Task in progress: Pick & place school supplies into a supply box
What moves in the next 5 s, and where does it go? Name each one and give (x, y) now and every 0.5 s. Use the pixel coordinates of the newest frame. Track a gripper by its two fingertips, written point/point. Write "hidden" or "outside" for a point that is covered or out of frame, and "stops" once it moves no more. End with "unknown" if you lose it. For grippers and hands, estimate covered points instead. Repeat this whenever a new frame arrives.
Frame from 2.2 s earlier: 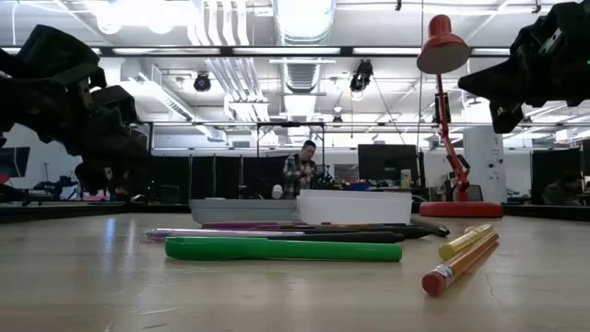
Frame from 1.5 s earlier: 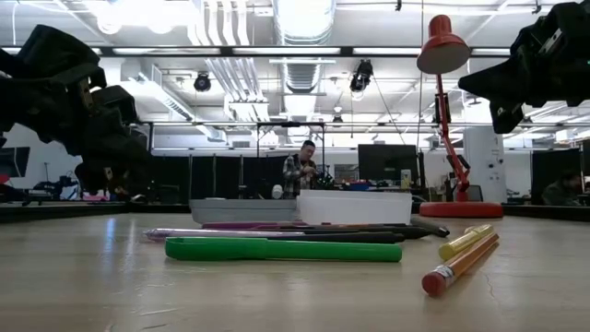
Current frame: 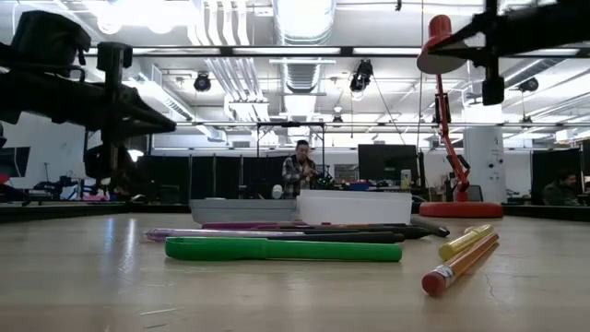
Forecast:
purple scissors: (258, 226) (258, 226) (258, 226) (258, 226) (258, 226) (258, 226) (258, 226) (258, 226) (258, 226) (258, 226) (276, 211)
robot's left gripper: (175, 129)/(175, 129) (199, 87)/(199, 69) (248, 81)/(248, 65) (251, 71)/(250, 54) (252, 98)/(251, 85) (238, 122)/(228, 119) (260, 194)/(251, 195) (256, 207)/(252, 208) (255, 219)/(254, 221) (251, 242)/(251, 246) (245, 225)/(245, 226)
robot's right gripper: (425, 55)/(425, 55) (427, 85)/(441, 102) (453, 97)/(469, 115) (466, 106)/(480, 125) (501, 131)/(518, 146) (546, 151)/(564, 165) (569, 165)/(576, 171) (551, 170)/(556, 173) (547, 169)/(552, 173) stops

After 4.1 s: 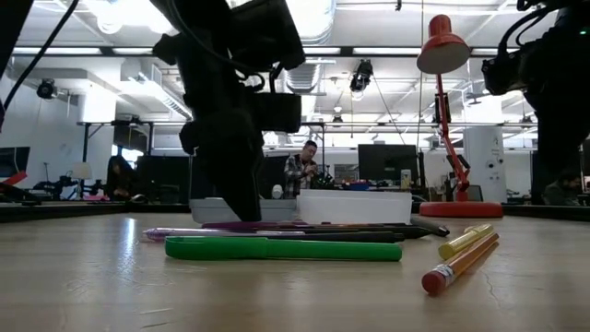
purple scissors: (258, 226) (258, 226) (281, 208) (303, 189) (323, 176) (337, 185) (338, 196) (330, 194) (329, 187) (326, 189) (323, 191)
robot's left gripper: (255, 223)/(253, 226) (253, 241)/(252, 244) (246, 202)/(248, 201) (316, 124)/(321, 119) (326, 173)/(331, 169) (346, 179)/(352, 177) (321, 206)/(329, 204) (328, 181)/(336, 179) (323, 189)/(332, 187) (334, 172)/(348, 167) (311, 189)/(325, 187)
robot's right gripper: (544, 169)/(550, 172) (543, 169)/(549, 173) (542, 170)/(547, 173) (516, 166)/(538, 172) (513, 157)/(535, 164) (513, 158)/(535, 165) (514, 158)/(535, 165) (519, 159)/(536, 165) (508, 155)/(527, 164) (507, 155)/(525, 163) (506, 160)/(523, 167)

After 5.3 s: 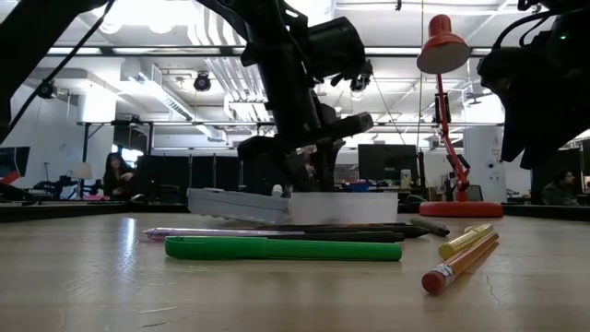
translucent supply box with gray lid: (294, 207) (294, 207) (294, 207) (297, 207) (301, 207) (304, 207) (304, 207) (300, 207) (283, 206) (275, 207) (266, 207)
purple scissors: (321, 193) (325, 200) (330, 208) (336, 210) (342, 211) (347, 212) (347, 212) (342, 212) (319, 214) (301, 215) (284, 216)
robot's left gripper: (313, 197)/(327, 195) (321, 194)/(335, 192) (322, 182)/(334, 178) (334, 187)/(346, 183) (366, 192)/(378, 186) (373, 192)/(386, 187) (349, 186)/(365, 180) (349, 208)/(372, 201) (323, 216)/(331, 217) (333, 208)/(339, 208) (321, 213)/(328, 212)
robot's right gripper: (507, 162)/(524, 168) (509, 165)/(527, 171) (511, 166)/(530, 173) (514, 169)/(532, 175) (517, 172)/(535, 178) (518, 175)/(537, 180) (518, 175)/(537, 180) (519, 175)/(537, 180) (521, 176)/(539, 181) (524, 180)/(542, 184) (527, 184)/(546, 188)

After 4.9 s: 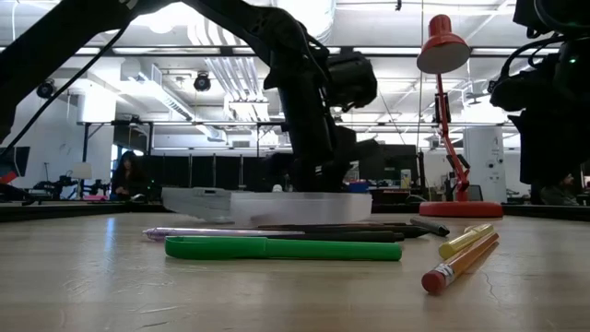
translucent supply box with gray lid: (268, 207) (256, 207) stops
purple scissors: (287, 216) (272, 216) stops
dark gray marker: (430, 227) (430, 227) (430, 227) (430, 227) (432, 227) (388, 189) (314, 182) (287, 190) hidden hidden hidden
robot's left gripper: (323, 214)/(330, 214) (314, 193)/(322, 193) (301, 126)/(311, 123) (244, 89)/(250, 77) (210, 71)/(212, 56) (195, 93)/(198, 81) (192, 99)/(194, 87) (182, 111)/(184, 100) (150, 150)/(135, 141) (183, 191)/(167, 190) (183, 240)/(170, 244)
robot's right gripper: (527, 184)/(546, 188) (526, 184)/(545, 188) (491, 171)/(511, 186) (423, 205)/(454, 213) (420, 238)/(437, 237) (372, 149)/(373, 150) (295, 167)/(296, 167) (278, 168)/(294, 180) (363, 123)/(377, 131) (420, 111)/(429, 119) (451, 131)/(462, 137)

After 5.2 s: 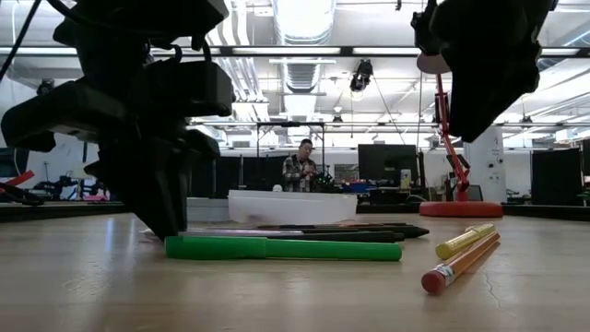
clear lilac pen: (222, 234) (203, 132) (256, 168) (288, 190) hidden hidden hidden hidden hidden hidden hidden
orange pencil with eraser: (464, 262) (464, 262) (464, 262) (464, 262) (464, 262) (464, 262) (469, 263) (463, 165) (398, 126) (301, 171) (301, 196)
green pen: (283, 249) (283, 249) (283, 249) (283, 249) (283, 249) (283, 249) (260, 248) (245, 247) stops
robot's left gripper: (166, 245)/(163, 246) (167, 133)/(167, 132) (271, 153)/(272, 152) (282, 185)/(291, 179) (293, 121)/(302, 111) (282, 81)/(291, 67) (232, 53)/(239, 40) (201, 69)/(207, 56) (211, 70)/(218, 58) (211, 71)/(218, 59) (209, 95)/(209, 83)
robot's right gripper: (454, 137)/(466, 142) (449, 129)/(468, 135) (430, 109)/(457, 120) (490, 112)/(481, 120) outside/(540, 137) (576, 184)/(462, 184) (514, 290)/(441, 275) (495, 209)/(493, 209) (352, 121)/(352, 121) (312, 175)/(313, 175) (285, 146)/(301, 157)

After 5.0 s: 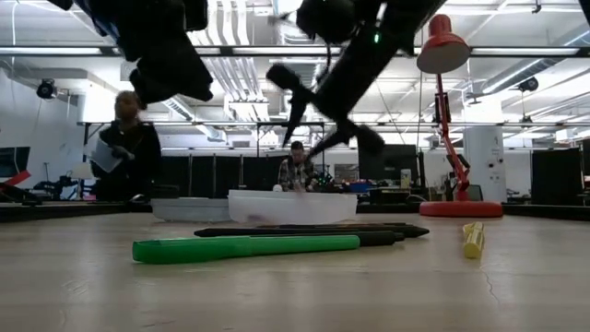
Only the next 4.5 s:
green pen: (245, 247) (245, 247) (245, 247) (247, 247) (248, 247) (248, 247) (254, 248) stops
slim black pen: (278, 233) (281, 233) (283, 233) (275, 232) (269, 231) (265, 232) (281, 178) hidden hidden hidden
black click pen: (309, 240) (309, 240) (309, 240) (311, 240) (313, 241) (313, 241) (322, 242) (327, 243) stops
robot's left gripper: (209, 95)/(209, 83) (220, 150)/(212, 143) (232, 223)/(225, 225) (216, 237)/(216, 237) (241, 197)/(233, 199) (225, 236)/(215, 240) (210, 179)/(209, 178) (300, 154)/(301, 153) (285, 177)/(293, 171) (289, 172)/(299, 163)
robot's right gripper: (285, 146)/(301, 157) (380, 110)/(389, 116) (435, 101)/(447, 112) (439, 106)/(451, 115) (443, 115)/(454, 122) (446, 120)/(457, 127) (443, 119)/(456, 126) (423, 111)/(440, 120) (401, 105)/(419, 116) (398, 112)/(415, 122)

